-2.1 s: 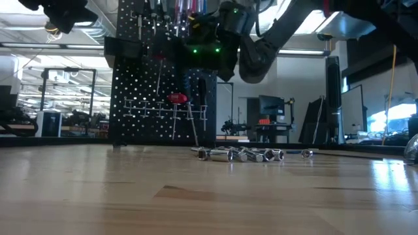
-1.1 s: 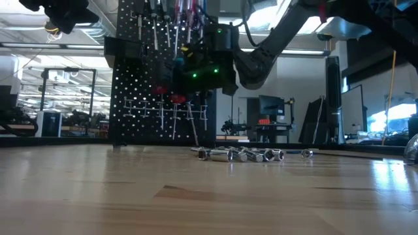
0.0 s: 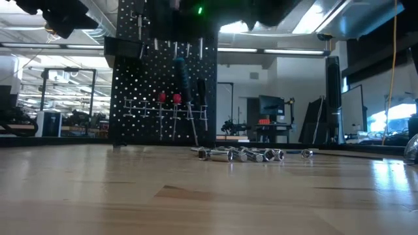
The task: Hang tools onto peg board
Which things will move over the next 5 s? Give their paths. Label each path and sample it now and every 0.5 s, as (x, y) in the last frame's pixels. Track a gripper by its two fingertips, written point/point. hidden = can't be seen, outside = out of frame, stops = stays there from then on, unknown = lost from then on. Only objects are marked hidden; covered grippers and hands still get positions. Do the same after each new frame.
robot's left gripper: (97, 25)/(88, 12) (94, 42)/(83, 27) (96, 62)/(83, 43) (96, 74)/(83, 58) (99, 74)/(87, 59) (106, 77)/(97, 63) (105, 79)/(97, 65) (100, 90)/(93, 76) stops
robot's right gripper: (151, 37)/(161, 40) (164, 43)/(171, 47) (170, 38)/(178, 44) (237, 58)/(241, 64) (303, 60)/(302, 70) (307, 112)/(312, 111) (308, 135)/(314, 136) (306, 148)/(312, 149) (308, 158)/(314, 158) (310, 161)/(316, 160) (302, 144)/(308, 143)

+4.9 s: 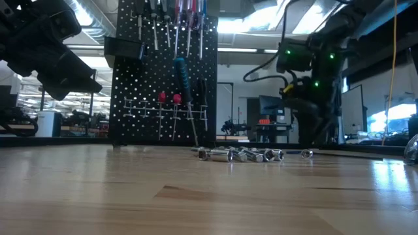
blue T-handle hex key: (330, 155) (330, 155) (330, 155) (330, 155) (292, 151) (287, 153) (287, 153) (287, 153) (287, 153) (287, 153) (271, 148)
robot's right gripper: (302, 145)/(308, 145) (306, 158)/(312, 157) (310, 161)/(310, 161) (302, 152)/(302, 152) (267, 114)/(267, 114) (261, 125)/(264, 126) (254, 152)/(258, 151) (261, 144)/(264, 143) (266, 162)/(269, 160) (266, 163)/(266, 163) (259, 151)/(259, 151)

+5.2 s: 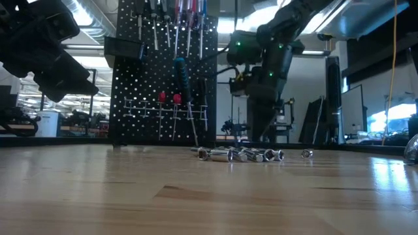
blue T-handle hex key: (259, 145) (255, 149) (255, 149) (255, 149) (254, 149) (239, 126) (208, 83) (197, 69) (199, 72) (198, 70) (195, 68)
robot's left gripper: (97, 92)/(89, 78) (100, 86)/(90, 73) (110, 84)/(103, 74) (122, 88)/(117, 82) (124, 88)/(120, 82) (124, 88)/(120, 81) (139, 51)/(136, 41) (166, 41)/(170, 32) (159, 18)/(164, 7) (171, 42)/(178, 30) (170, 45)/(175, 37)
robot's right gripper: (255, 140)/(255, 140) (240, 131)/(240, 131) (234, 127)/(235, 129) (224, 142)/(224, 142) (227, 162)/(227, 161) (224, 127)/(224, 127) (181, 64)/(182, 64) (173, 42)/(173, 42) (180, 54)/(181, 54) stops

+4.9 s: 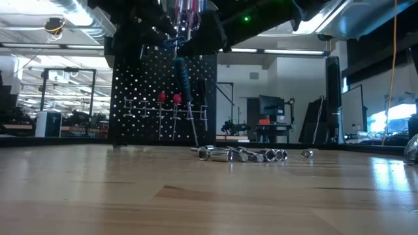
blue T-handle hex key: (197, 70) (187, 57) (178, 44) (161, 36) (154, 46) (163, 60) (165, 62) (165, 63) (165, 68) (167, 74) (168, 79)
robot's left gripper: (170, 46)/(176, 36) (175, 38)/(177, 35) (175, 32)/(175, 32) (158, 5)/(158, 5) (150, 21)/(150, 21) (162, 35)/(162, 35) (159, 40)/(159, 40) (157, 36)/(157, 36) (159, 40)/(159, 40) (162, 52)/(162, 52) (163, 58)/(163, 58)
robot's right gripper: (179, 54)/(179, 54) (177, 49)/(177, 49) (177, 48)/(178, 49) (221, 53)/(222, 54) (234, 89)/(234, 88) (232, 89)/(232, 88) (232, 90)/(232, 89) (231, 89)/(231, 88) stops

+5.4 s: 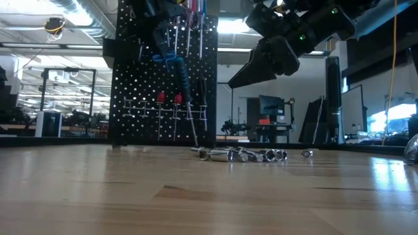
blue T-handle hex key: (168, 84) (166, 86) (165, 88) (165, 90) (165, 94) (168, 106) (171, 117) stops
robot's left gripper: (161, 59)/(161, 59) (159, 59)/(159, 59) (157, 56)/(157, 56) (163, 63)/(164, 63) (165, 68)/(165, 68) (163, 67)/(170, 67) (165, 38)/(172, 35) outside outside (145, 55)/(139, 48) (142, 96)/(137, 94)
robot's right gripper: (230, 86)/(229, 86) (230, 87)/(229, 86) (223, 95)/(223, 94) (220, 91)/(220, 89) (220, 91)/(220, 90) (220, 91)/(220, 90) (220, 91)/(221, 91) (220, 91)/(220, 90) (219, 88)/(220, 89) (220, 86)/(220, 91) (275, 120)/(265, 119)

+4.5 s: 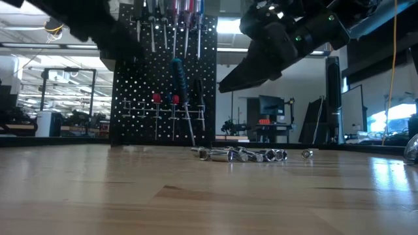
chrome socket: (307, 153) (307, 153) (307, 153) (307, 153) (307, 153) (301, 153) (245, 91) (181, 12) hidden hidden hidden
robot's left gripper: (145, 55)/(139, 48) (142, 96)/(137, 94) (140, 103)/(137, 101) (144, 98)/(141, 97) (145, 98)/(142, 97) (145, 99)/(142, 97) (137, 103)/(134, 101) (123, 106)/(118, 103) (125, 105)/(121, 103) stops
robot's right gripper: (220, 86)/(220, 91) (275, 120)/(265, 119) (316, 145)/(300, 141) (314, 158)/(297, 151) (310, 158)/(299, 153) (305, 163)/(301, 161) (240, 94)/(237, 93) (169, 11)/(171, 12) (134, 23)/(137, 25) (131, 32)/(140, 36) (175, 7)/(181, 12)

